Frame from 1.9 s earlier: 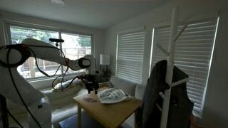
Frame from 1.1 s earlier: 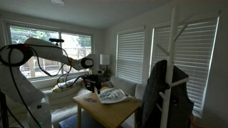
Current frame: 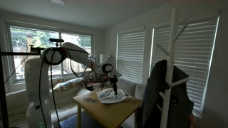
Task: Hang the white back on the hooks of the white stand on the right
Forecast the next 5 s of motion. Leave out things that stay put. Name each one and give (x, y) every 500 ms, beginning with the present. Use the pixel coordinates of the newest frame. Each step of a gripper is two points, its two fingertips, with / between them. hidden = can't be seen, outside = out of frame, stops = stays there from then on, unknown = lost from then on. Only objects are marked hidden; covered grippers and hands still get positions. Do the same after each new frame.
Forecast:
gripper: (117, 95)/(116, 91) (118, 94)/(118, 91) (121, 95)/(122, 90) (123, 96)/(123, 91) (125, 95)/(125, 91) (125, 96)/(126, 92) (126, 96)/(126, 93) (127, 95)/(127, 95) (128, 88)/(128, 87) (131, 82)/(131, 82) (132, 73)/(132, 73)

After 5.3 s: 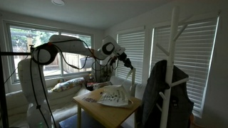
white printed tote bag: (116, 95) (119, 99) (119, 100) (122, 99) (125, 95) (129, 101) (130, 99) (132, 98) (132, 95) (141, 103) (143, 101)
gripper: (133, 69)/(133, 69) (134, 67)/(134, 67) (136, 61)/(136, 61) (135, 50)/(135, 50) (136, 43)/(136, 43) (138, 41)/(138, 41) (140, 39)/(140, 39) (140, 40)/(140, 39) (143, 37)/(143, 37) (150, 36)/(149, 36) (154, 35)/(154, 35)

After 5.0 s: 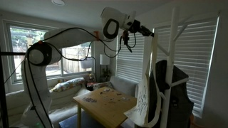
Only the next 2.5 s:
white printed tote bag: (143, 101) (145, 101) (145, 102) (146, 104) (146, 105) (150, 112)
gripper: (154, 35)/(154, 35) (160, 37)/(159, 37) (159, 41)/(159, 40) (160, 40)/(159, 38) (156, 40)/(154, 35) (154, 42)/(152, 36)

